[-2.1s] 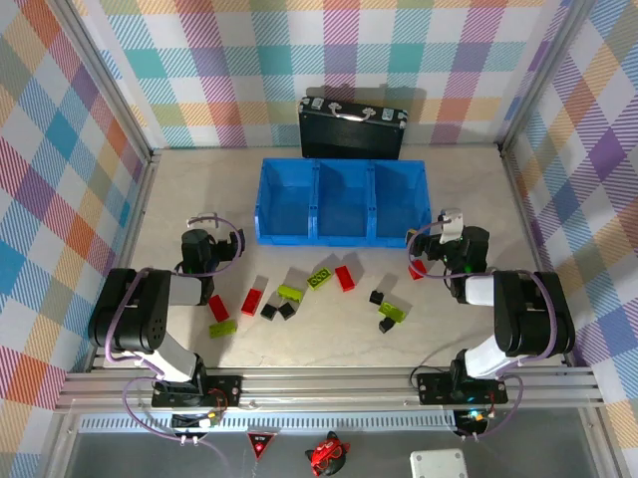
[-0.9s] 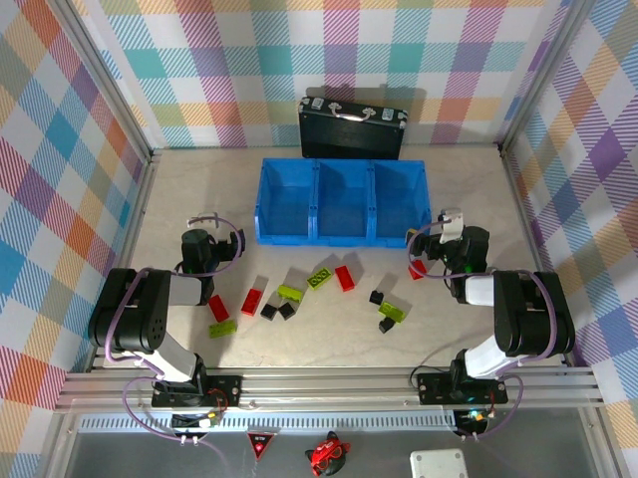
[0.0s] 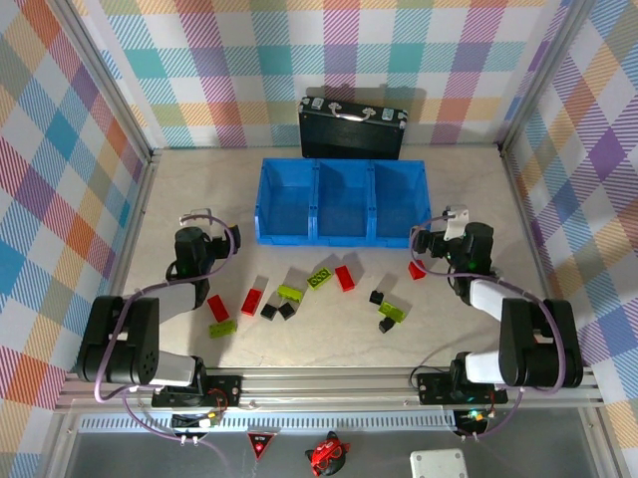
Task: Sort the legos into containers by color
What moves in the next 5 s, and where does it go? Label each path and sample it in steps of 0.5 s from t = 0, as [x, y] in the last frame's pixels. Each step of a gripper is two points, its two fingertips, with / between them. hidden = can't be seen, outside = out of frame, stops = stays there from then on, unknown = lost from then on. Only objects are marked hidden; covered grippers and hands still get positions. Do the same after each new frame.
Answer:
small red lego brick: [417, 269] [417, 269] [417, 269] [417, 269] [417, 269] [417, 269] [416, 270] [414, 267] [405, 242] [394, 215] [394, 207]
robot's left gripper: [197, 230]/[231, 227] [189, 231]/[223, 221] [190, 224]/[226, 215] [202, 231]/[236, 225] stops
robot's right gripper: [417, 228]/[448, 224] [422, 221]/[452, 225] [411, 250]/[435, 255] [407, 265]/[427, 267] [408, 272]/[427, 273] [411, 272]/[425, 273] [411, 272]/[423, 273] [409, 271]/[420, 271] [402, 242]/[414, 243] [387, 215]/[398, 216] [390, 207]/[401, 208]

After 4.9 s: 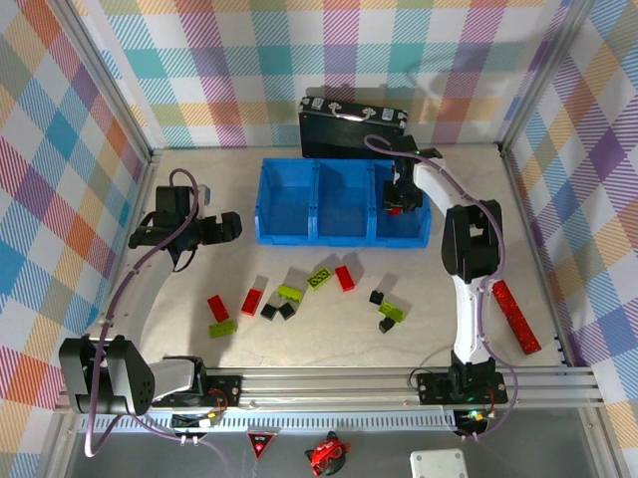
robot's left gripper: [200, 229]/[234, 224] [199, 229]/[233, 224] [197, 229]/[232, 224] [194, 228]/[229, 223] [193, 235]/[228, 229] [218, 265]/[249, 257] [229, 289]/[260, 284] [254, 298]/[282, 298] [277, 285]/[305, 290] [275, 286]/[303, 296] [280, 290]/[303, 299]
robot's right gripper: [389, 208]/[400, 209] [390, 208]/[401, 209] [389, 212]/[403, 214] [392, 200]/[408, 201] [396, 206]/[413, 208] [401, 213]/[419, 215] [404, 222]/[422, 223] [406, 226]/[425, 227] [407, 227]/[426, 228] stops

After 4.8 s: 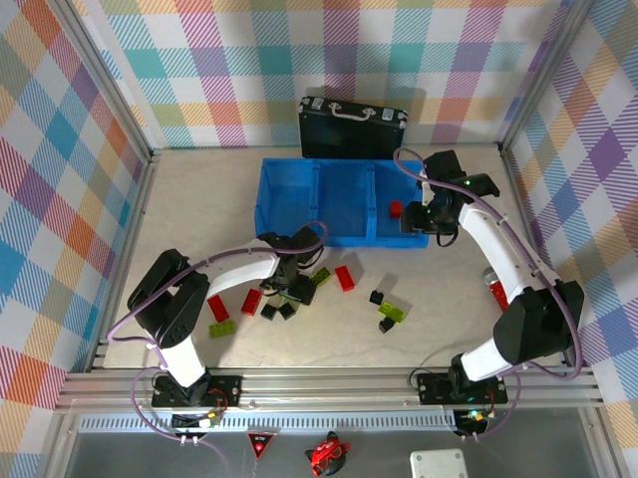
lime green lego brick: [290, 293] [290, 293] hidden hidden hidden hidden hidden hidden hidden [348, 230] [348, 230]
robot's left gripper: [278, 288]/[303, 298] [282, 290]/[302, 298] [283, 286]/[303, 294] [299, 258]/[319, 264] [314, 239]/[336, 241] [331, 224]/[352, 224] [336, 229]/[356, 230] [335, 233]/[357, 234] [333, 232]/[357, 234] [327, 220]/[352, 221] [281, 224]/[307, 223]
robot's right gripper: [408, 227]/[430, 228] [408, 231]/[430, 231] [408, 231]/[430, 231] [412, 235]/[434, 235] [416, 239]/[439, 239] [418, 240]/[441, 240] [418, 242]/[441, 242] [418, 242]/[441, 242] [419, 242]/[442, 242] [414, 246]/[437, 246] [400, 250]/[422, 250]

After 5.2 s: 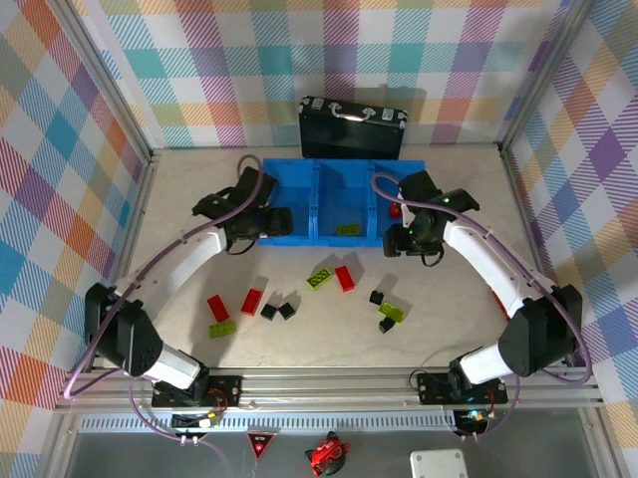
small black lego brick: [376, 297] [376, 297] [376, 297] [376, 297] [376, 297] [376, 297] [374, 297] [367, 292] [337, 270] [307, 252] hidden
robot's left gripper: [257, 227]/[284, 223] [233, 228]/[259, 224] [227, 234]/[253, 233] [226, 236]/[252, 236] [225, 236]/[251, 236] [225, 236]/[251, 236] [225, 238]/[249, 238] [224, 238]/[249, 238] [222, 238]/[247, 238] stops
robot's right gripper: [391, 251]/[412, 250] [375, 258]/[397, 256] [370, 272]/[392, 269] [367, 281]/[389, 286] [369, 288]/[388, 295] [367, 292]/[384, 298] [368, 293]/[382, 298] [363, 288]/[374, 292] [332, 265]/[345, 269] [300, 246]/[313, 248] [285, 230]/[297, 231]

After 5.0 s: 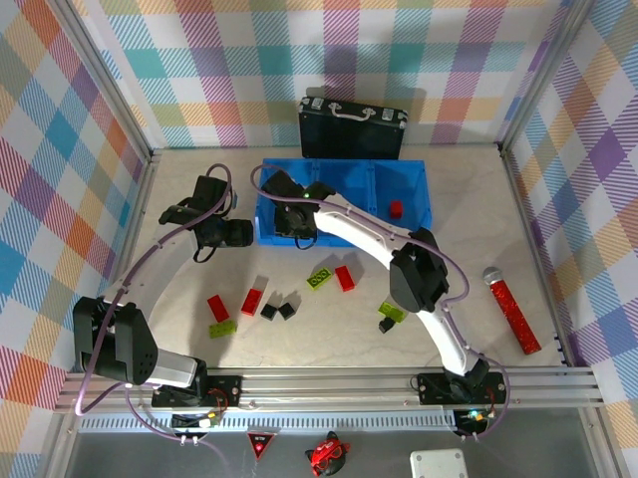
long red lego brick: [252, 302] [252, 302] [252, 302] [252, 302] [252, 302] [252, 302] [252, 302] [252, 302] [251, 302] [254, 294] [267, 275]
robot's left gripper: [219, 236]/[244, 235] [219, 236]/[244, 235] [220, 236]/[245, 235] [224, 237]/[249, 236] [232, 262]/[256, 258] [236, 293]/[259, 292] [241, 300]/[263, 299] [243, 299]/[261, 300] [245, 293]/[258, 294] [247, 284]/[257, 284] [262, 263]/[272, 263]
robot's right gripper: [285, 229]/[297, 231] [284, 227]/[297, 227] [284, 225]/[298, 226] [294, 219]/[310, 219] [317, 246]/[332, 245] [328, 257]/[342, 256] [326, 258]/[341, 256] [328, 258]/[343, 257] [334, 259]/[348, 259] [355, 262]/[369, 261] [389, 258]/[405, 260]

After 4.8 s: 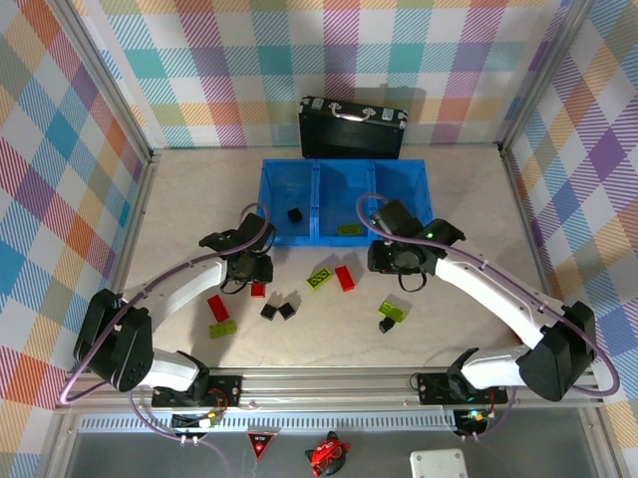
long red lego brick: [258, 285] [280, 261] [326, 255] [368, 240] hidden hidden hidden hidden hidden [409, 224] [409, 224]
robot's left gripper: [255, 274]/[265, 274] [276, 249]/[286, 249] [322, 243]/[331, 244] [368, 227]/[377, 228] [384, 209]/[394, 210] [398, 207]/[408, 208] [397, 214]/[408, 215] [397, 212]/[413, 214] [398, 212]/[415, 215] [383, 207]/[399, 208] [342, 227]/[358, 229]
robot's right gripper: [376, 261]/[391, 262] [402, 253]/[418, 256] [419, 256]/[434, 261] [425, 257]/[440, 262] [427, 260]/[441, 265] [430, 262]/[444, 267] [435, 260]/[449, 266] [436, 260]/[450, 265] [435, 260]/[450, 265] [424, 261]/[439, 267] [403, 271]/[418, 275]

